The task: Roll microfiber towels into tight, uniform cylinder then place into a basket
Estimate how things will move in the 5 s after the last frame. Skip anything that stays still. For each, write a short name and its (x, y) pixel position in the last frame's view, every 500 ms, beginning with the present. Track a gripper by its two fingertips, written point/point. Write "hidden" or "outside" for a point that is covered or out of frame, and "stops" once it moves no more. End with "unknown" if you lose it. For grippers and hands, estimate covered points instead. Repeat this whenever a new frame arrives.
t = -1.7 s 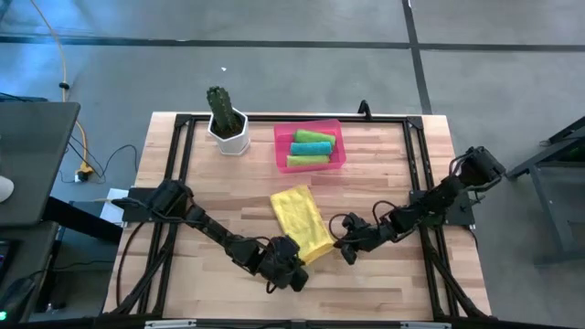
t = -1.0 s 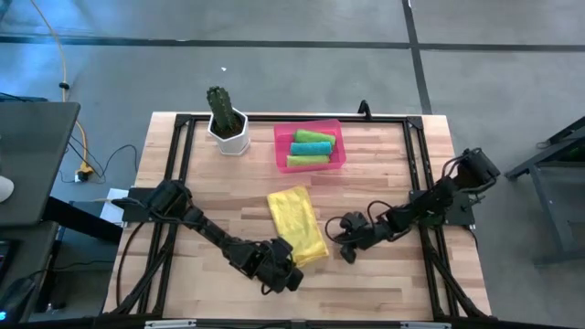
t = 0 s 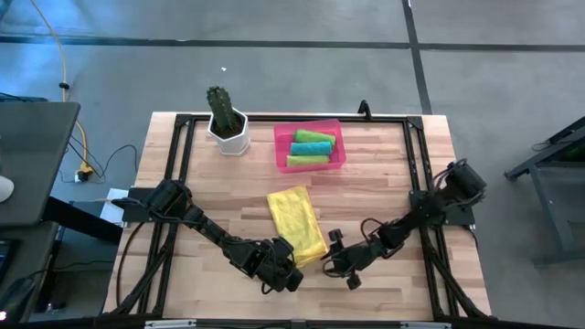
robot's left gripper: (295, 263)/(295, 263) (295, 263)/(295, 263) (296, 265)/(296, 265) (297, 270)/(299, 274) (305, 276)/(306, 282) (307, 276)/(308, 282) (300, 268)/(301, 273) (297, 256)/(298, 261) (298, 256)/(299, 262) (302, 263)/(302, 274) (295, 251)/(294, 261)
robot's right gripper: (324, 271)/(320, 261) (317, 259)/(315, 249) (321, 256)/(319, 246) (323, 251)/(322, 251) stops

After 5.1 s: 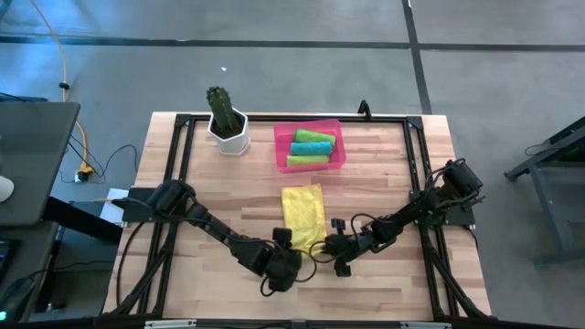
yellow microfiber towel: (304, 221) (300, 224) (297, 233) (297, 231) (297, 226) (298, 222) (298, 222) (298, 222) (297, 222) (296, 224) (300, 227)
robot's left gripper: (294, 251)/(293, 262) (291, 261)/(291, 264) (290, 276)/(290, 276) (287, 271)/(287, 271) (285, 257)/(285, 257) (284, 257)/(284, 257) (284, 257)/(284, 257) (284, 257)/(284, 258) (284, 257)/(284, 258) (286, 258)/(286, 258) (286, 261)/(288, 264)
robot's right gripper: (324, 253)/(324, 253) (324, 253)/(324, 253) (320, 265)/(320, 265) (317, 260)/(317, 260) (317, 252)/(317, 252) (319, 254)/(319, 248) (325, 268)/(321, 261) (319, 260)/(317, 252) (316, 250)/(315, 242) (318, 247)/(317, 241) (321, 254)/(321, 254)

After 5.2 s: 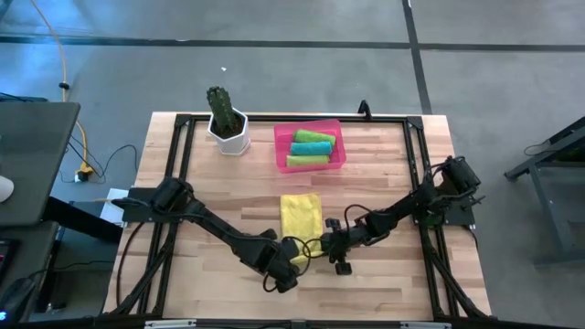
robot's left gripper: (285, 258)/(288, 263) (289, 258)/(290, 264) (293, 265)/(292, 275) (292, 253)/(291, 264) (290, 251)/(290, 262) (288, 261)/(288, 262) (290, 265)/(290, 265) (290, 265)/(291, 265) (291, 265)/(291, 265) (292, 268)/(292, 268) (291, 274)/(291, 274)
robot's right gripper: (322, 256)/(322, 255) (323, 255)/(323, 255) (323, 256)/(323, 255) (323, 256)/(323, 255) (322, 256)/(322, 256) (325, 266)/(321, 256) (322, 268)/(319, 260) (319, 258)/(316, 251) (321, 258)/(318, 250) (322, 254)/(322, 251) (322, 263)/(322, 262)

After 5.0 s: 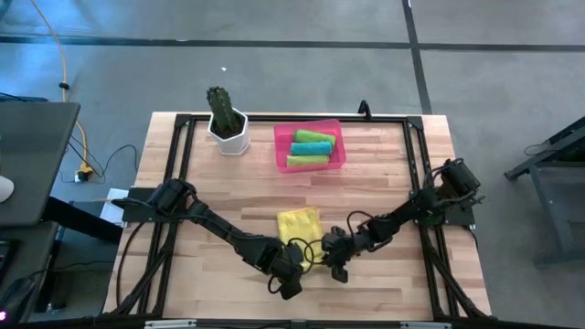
yellow microfiber towel: (301, 238) (301, 241) (310, 233) (310, 233) (311, 234) (311, 234) (310, 233) (310, 233) (309, 238) (316, 239) (320, 239)
robot's left gripper: (291, 274)/(291, 274) (291, 277)/(292, 277) (290, 256)/(290, 257) (289, 255)/(289, 255) (289, 255)/(289, 255) (289, 255)/(289, 255) (289, 255)/(289, 255) (291, 256)/(291, 256) (303, 269)/(304, 270) (297, 245)/(297, 252) (299, 254)/(298, 262)
robot's right gripper: (322, 263)/(322, 262) (322, 266)/(322, 266) (320, 261)/(320, 261) (322, 265)/(323, 262) (323, 272)/(321, 266) (320, 278)/(316, 271) (319, 267)/(315, 256) (320, 258)/(318, 248) (325, 254)/(325, 253) (330, 259)/(330, 259) (330, 260)/(330, 260)

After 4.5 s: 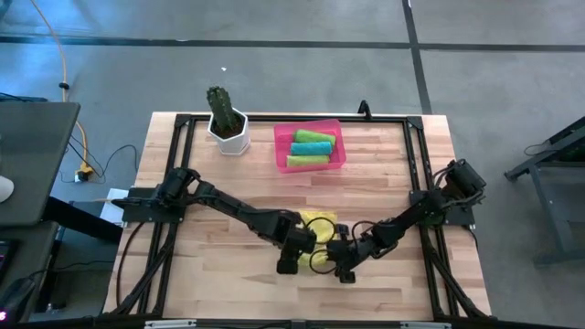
yellow microfiber towel: (316, 239) (320, 239) (323, 238) (320, 240) (318, 256) (320, 261) (322, 256) (322, 254) (323, 251) (326, 254) (328, 257)
robot's left gripper: (297, 245)/(297, 252) (299, 254)/(298, 262) (302, 250)/(301, 260) (303, 248)/(301, 256) (294, 283)/(294, 284) (299, 282)/(299, 283) (305, 278)/(305, 278) (308, 276)/(309, 278) (310, 273)/(310, 279) (314, 256)/(314, 262) (312, 274)/(310, 281)
robot's right gripper: (330, 259)/(330, 259) (330, 260)/(330, 260) (330, 260)/(330, 259) (329, 260)/(329, 259) (328, 266)/(326, 258) (335, 282)/(331, 273) (332, 281)/(329, 273) (333, 271)/(331, 263) (335, 267)/(334, 263) (340, 273)/(340, 273) (342, 277)/(342, 276)

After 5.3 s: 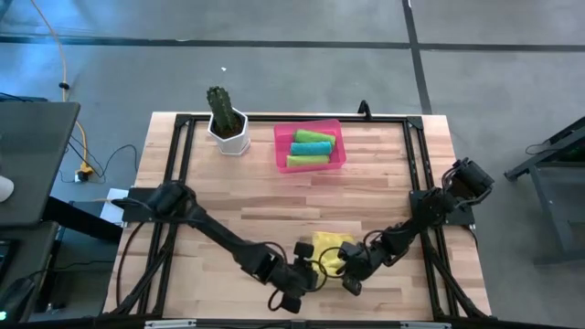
yellow microfiber towel: (332, 257) (334, 260) (333, 263) (331, 272) (332, 273) (331, 272) (333, 274) (337, 274) (339, 267) stops
robot's left gripper: (318, 275)/(317, 282) (318, 270)/(317, 277) (315, 282)/(313, 289) (311, 291)/(312, 297) (312, 287)/(314, 293) (312, 288)/(313, 294) (312, 289)/(314, 295) (320, 291)/(319, 296) (322, 285)/(320, 292) (320, 277)/(318, 284) (321, 266)/(320, 273)
robot's right gripper: (343, 278)/(343, 278) (345, 282)/(345, 282) (345, 285)/(346, 281) (346, 286)/(341, 277) (349, 300)/(345, 290) (345, 293)/(341, 282) (346, 293)/(346, 292) (349, 296)/(349, 296) (348, 283)/(348, 282) stops

